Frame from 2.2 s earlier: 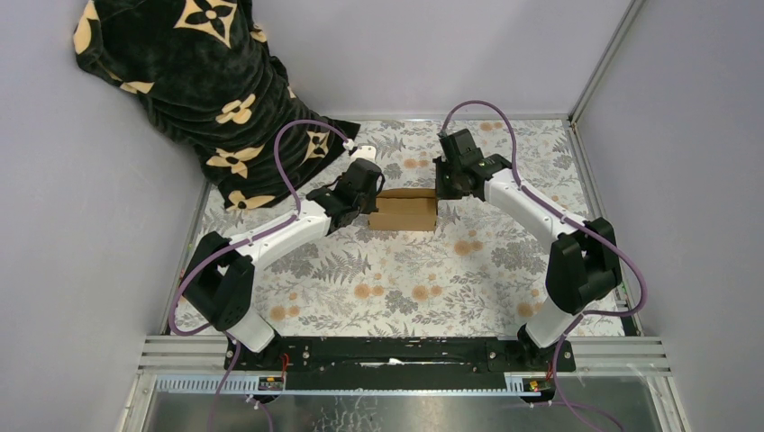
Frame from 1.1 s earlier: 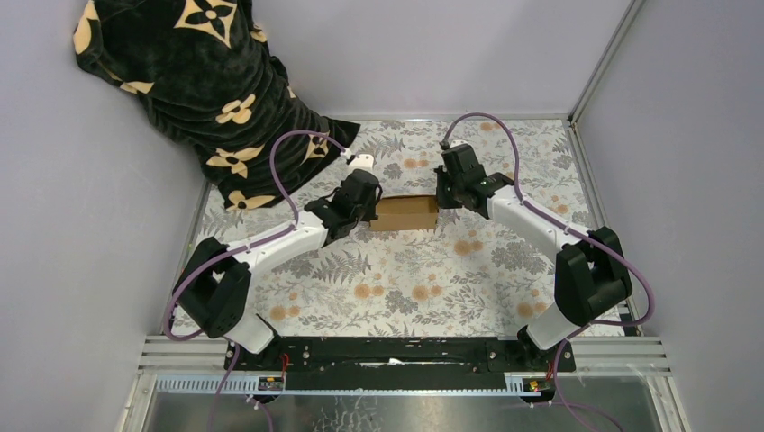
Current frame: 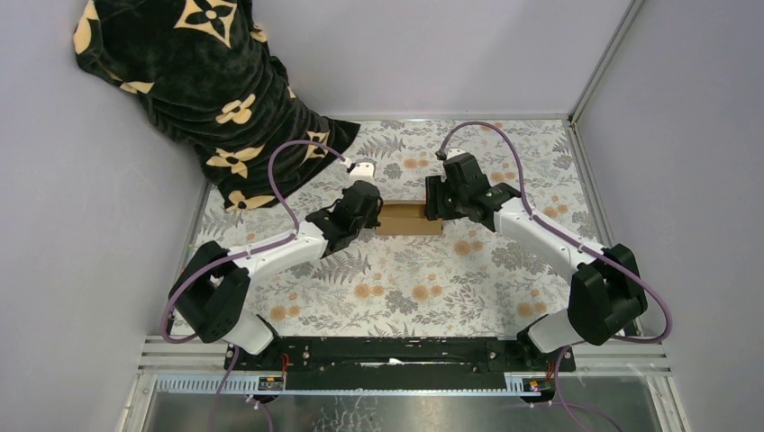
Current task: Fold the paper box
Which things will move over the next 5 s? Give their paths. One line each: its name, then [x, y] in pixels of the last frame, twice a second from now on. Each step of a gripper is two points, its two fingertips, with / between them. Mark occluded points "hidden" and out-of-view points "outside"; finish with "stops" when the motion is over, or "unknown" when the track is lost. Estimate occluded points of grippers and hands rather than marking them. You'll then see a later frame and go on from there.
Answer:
robot's left gripper: [374, 210]/[374, 210] [379, 215]/[379, 215] [379, 217]/[379, 217] [380, 219]/[380, 219] [375, 219]/[386, 220] [373, 222]/[390, 224] [375, 217]/[391, 219] [387, 207]/[398, 208] stops
robot's right gripper: [425, 212]/[443, 210] [427, 228]/[452, 226] [427, 226]/[453, 224] [423, 209]/[449, 210] [426, 215]/[448, 216] [426, 219]/[446, 220] stops

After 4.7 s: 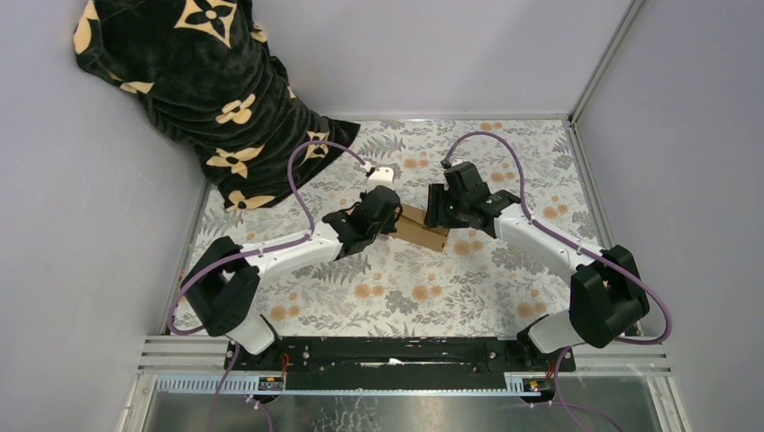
robot's left gripper: [384, 214]/[390, 214] [388, 193]/[398, 194] [384, 208]/[392, 209] [382, 210]/[390, 210] [381, 206]/[389, 206] [382, 208]/[390, 208] [380, 214]/[388, 214] [378, 215]/[386, 215] [380, 214]/[388, 214] [382, 215]/[390, 214] [384, 210]/[393, 210]
robot's right gripper: [426, 222]/[444, 222] [426, 222]/[444, 222] [425, 222]/[443, 222] [425, 221]/[442, 220] [425, 221]/[442, 220] [424, 221]/[442, 220] [425, 208]/[443, 207] [432, 210]/[450, 207] [435, 217]/[450, 215] [438, 213]/[456, 210] [419, 210]/[436, 206]

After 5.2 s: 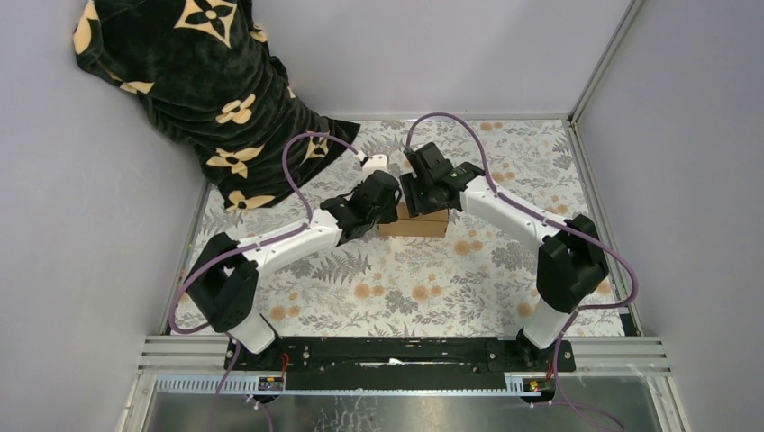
brown cardboard box: [414, 220] [414, 219] [413, 218] [413, 218] [412, 217] [412, 218] [412, 226] [416, 240] [418, 243] [414, 234] [411, 223]
robot's left gripper: [386, 208]/[395, 208] [388, 210]/[396, 210] [364, 183]/[377, 182] [355, 207]/[369, 205] [359, 214]/[373, 212] [361, 214]/[374, 212] [364, 229]/[377, 229] [364, 262]/[379, 262] [363, 252]/[383, 250] [364, 248]/[383, 245] [350, 221]/[378, 217]
robot's right gripper: [411, 212]/[427, 208] [410, 217]/[427, 212] [428, 196]/[451, 193] [458, 220]/[477, 221] [450, 221]/[468, 222] [447, 211]/[464, 212] [447, 229]/[464, 228] [451, 260]/[472, 261] [441, 242]/[463, 243] [433, 240]/[454, 240] [423, 229]/[454, 228]

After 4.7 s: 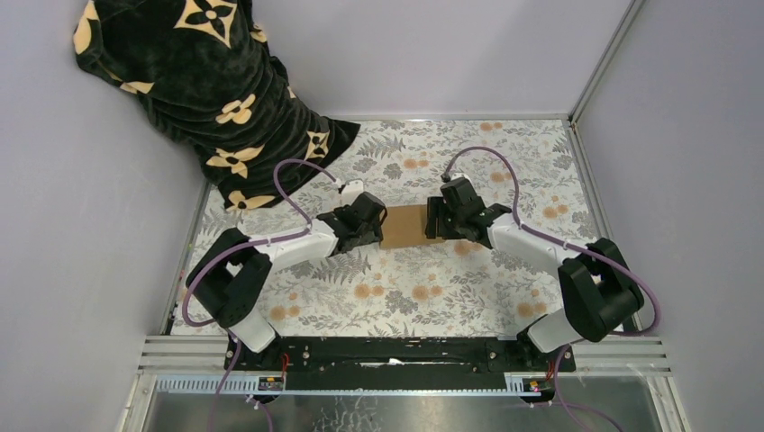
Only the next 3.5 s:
robot's left gripper: [357, 236]/[376, 232] [339, 201]/[372, 198] [293, 197]/[327, 190] [275, 204]/[307, 195] [277, 216]/[308, 212] [274, 203]/[304, 201] stops
robot's right gripper: [427, 232]/[447, 232] [435, 213]/[468, 209] [475, 191]/[510, 192] [480, 188]/[514, 190] [504, 206]/[537, 213] [503, 216]/[534, 223] [497, 213]/[529, 216] [497, 213]/[529, 216]

